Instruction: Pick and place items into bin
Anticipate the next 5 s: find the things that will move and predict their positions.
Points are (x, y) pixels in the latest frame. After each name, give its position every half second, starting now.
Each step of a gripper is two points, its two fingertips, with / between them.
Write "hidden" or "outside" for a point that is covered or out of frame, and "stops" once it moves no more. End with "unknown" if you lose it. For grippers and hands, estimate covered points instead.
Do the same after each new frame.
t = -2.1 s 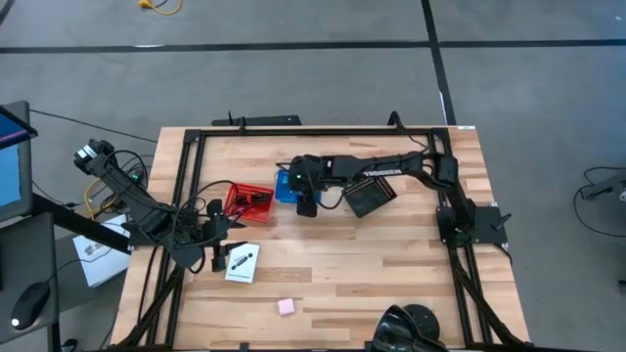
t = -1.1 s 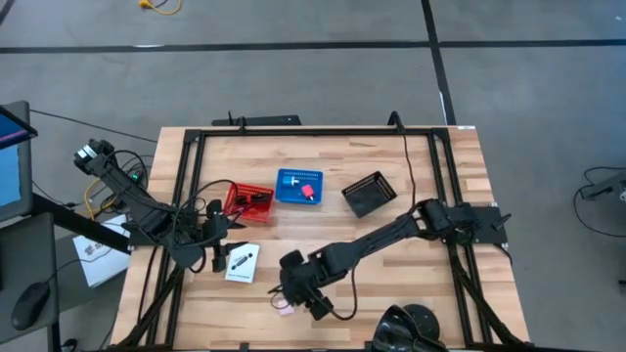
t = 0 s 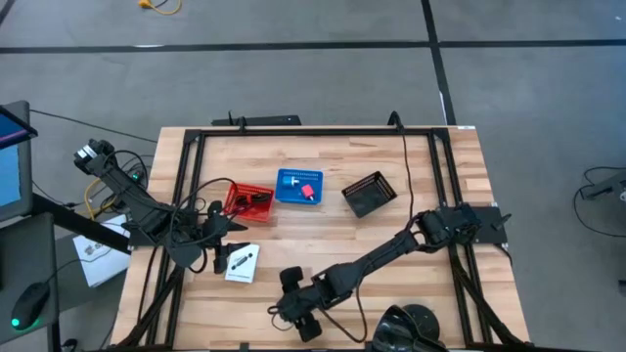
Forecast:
robot's left gripper: (249, 229)/(251, 243) (249, 229)/(251, 243) (249, 229)/(251, 243) (249, 229)/(250, 243) (249, 229)/(250, 243) (249, 228)/(251, 241) (249, 227)/(251, 241) (249, 223)/(251, 236) (248, 220)/(251, 234) (249, 222)/(251, 236) (247, 248)/(247, 260)
robot's right gripper: (286, 318)/(280, 302) (288, 314)/(284, 298) (287, 311)/(283, 295) (284, 311)/(279, 295) (283, 310)/(279, 298) (278, 285)/(275, 273) (289, 230)/(288, 218) (293, 184)/(295, 173) (294, 190)/(294, 177) (292, 190)/(292, 184) (294, 214)/(294, 206)

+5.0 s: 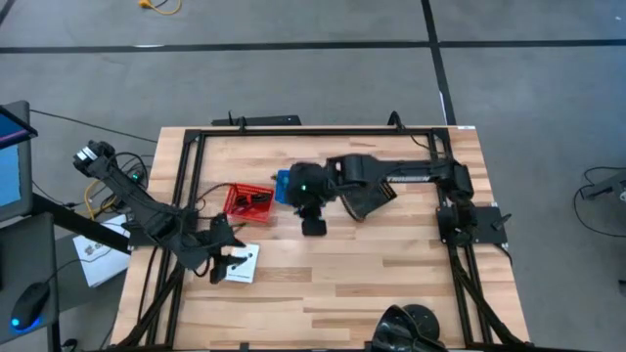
white product box: (243, 263) (250, 266) (257, 269) (263, 272) stops
robot's left gripper: (247, 248)/(247, 260) (247, 261)/(248, 264) (259, 255)/(259, 255) (274, 266)/(274, 266) (248, 267)/(248, 267) (255, 276)/(255, 276) (255, 269)/(255, 269) stops
robot's right gripper: (294, 214)/(294, 206) (289, 256)/(289, 250) (288, 274)/(288, 267) (283, 264)/(283, 258) (270, 264)/(270, 259) (271, 256)/(272, 254) (282, 266)/(282, 265) (284, 272)/(284, 271) (289, 270)/(288, 264) (295, 275)/(288, 262) (288, 277)/(280, 264)

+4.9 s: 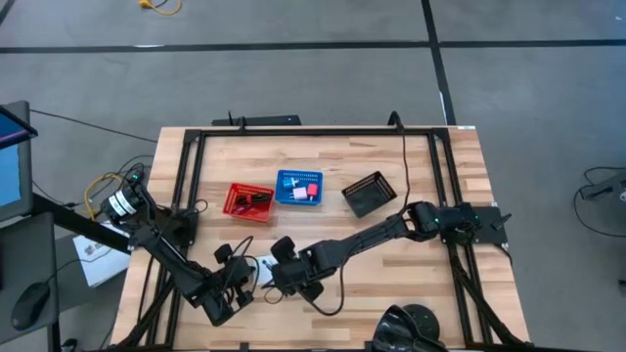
white product box: (267, 270) (267, 267) (274, 249) (306, 206) hidden hidden hidden (389, 196) (389, 198) stops
black basket: (369, 195) (369, 195) (369, 195) (369, 195) (374, 191) (379, 190) (380, 190) (382, 190) (386, 193) stops
robot's left gripper: (254, 268)/(254, 268) (255, 268)/(255, 268) (243, 260)/(243, 260) (218, 249)/(218, 249) stops
robot's right gripper: (291, 277)/(282, 265) (273, 274)/(266, 260) (276, 264)/(275, 262) (318, 210)/(318, 208) (345, 202)/(346, 200) (345, 190)/(347, 188) (358, 186)/(360, 185) (390, 194)/(392, 193) (392, 202)/(395, 199) (384, 199)/(391, 192) (372, 194)/(378, 188)

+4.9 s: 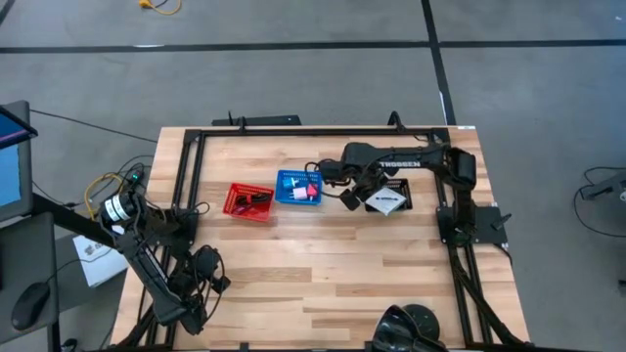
white product box: (385, 200) (386, 200) (385, 200) (385, 200) hidden (385, 199) (384, 199) hidden (380, 177) stops
black basket: (387, 195) (387, 195) (386, 196) (386, 196) (386, 195) (387, 194) (387, 192) (387, 182) stops
robot's left gripper: (216, 248)/(216, 248) (216, 248)/(216, 248) (218, 249)/(218, 249) (218, 249)/(218, 249) (221, 249)/(221, 249) (221, 249)/(221, 249) (221, 250)/(221, 250) (221, 249)/(221, 249) (222, 250)/(222, 250) (255, 238)/(256, 238) (310, 184)/(312, 194)
robot's right gripper: (371, 194)/(378, 188) (373, 215)/(375, 212) (395, 224)/(395, 224) (393, 223)/(393, 223) (375, 210)/(375, 210) (379, 220)/(379, 220) (391, 215)/(391, 215) (376, 195)/(376, 195) (370, 188)/(370, 188) (362, 193)/(362, 193) (381, 186)/(381, 186)

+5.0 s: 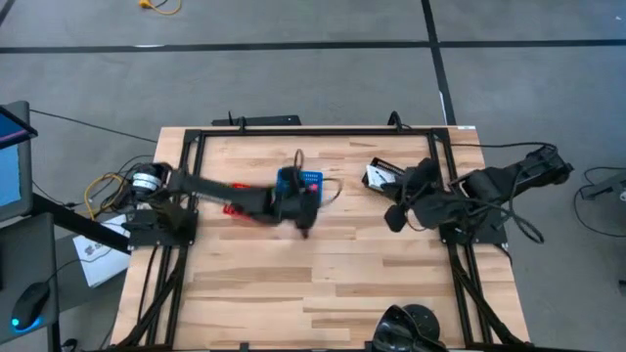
white product box: (381, 180) (381, 180) (381, 180) (381, 180) (381, 180) (374, 181) (367, 181) (361, 182) (359, 182) stops
black basket: (387, 180) (387, 180) (387, 180) (387, 180) (387, 180) (380, 180) (373, 181) (366, 181) (362, 181) (358, 182) (354, 182)
robot's left gripper: (310, 184)/(312, 194) (349, 172)/(348, 183) (356, 170)/(356, 181) (352, 176)/(352, 186) (353, 176)/(353, 184) (351, 177)/(352, 186) (350, 178)/(350, 187) (346, 177)/(346, 185) (345, 184)/(342, 192) (345, 182)/(342, 189) (347, 179)/(346, 181)
robot's right gripper: (381, 186)/(381, 186) (396, 179)/(396, 179) (422, 176)/(422, 176) (415, 176)/(415, 176) (416, 169)/(416, 169) (408, 164)/(408, 164) (411, 173)/(411, 173) (387, 171)/(387, 171) (376, 169)/(376, 169) (372, 170)/(372, 170) (371, 170)/(371, 170)

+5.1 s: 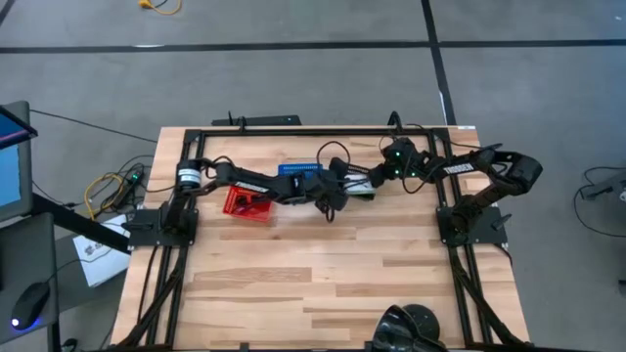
white product box: (356, 183) (353, 172) (346, 155) (344, 161) (344, 166) (343, 162) hidden hidden (339, 158) hidden hidden
black basket: (354, 182) (349, 169) (348, 166) (347, 166) (346, 166) (345, 165) (343, 163) stops
robot's left gripper: (349, 181)/(348, 182) (343, 168)/(342, 169) (336, 152)/(335, 153) (330, 162)/(330, 163) (338, 167)/(338, 169) (338, 158)/(338, 159) (332, 154)/(332, 157) (336, 150)/(335, 157) (351, 158)/(349, 165) (356, 146)/(356, 154) (320, 126)/(321, 134)
robot's right gripper: (371, 170)/(371, 170) (367, 170)/(367, 170) (370, 170)/(370, 170) (369, 176)/(369, 176) (370, 184)/(370, 184) (370, 183)/(370, 183) (370, 183)/(370, 183) (368, 180)/(368, 180) (363, 187)/(363, 187) (350, 175)/(350, 175) (349, 181)/(349, 181)

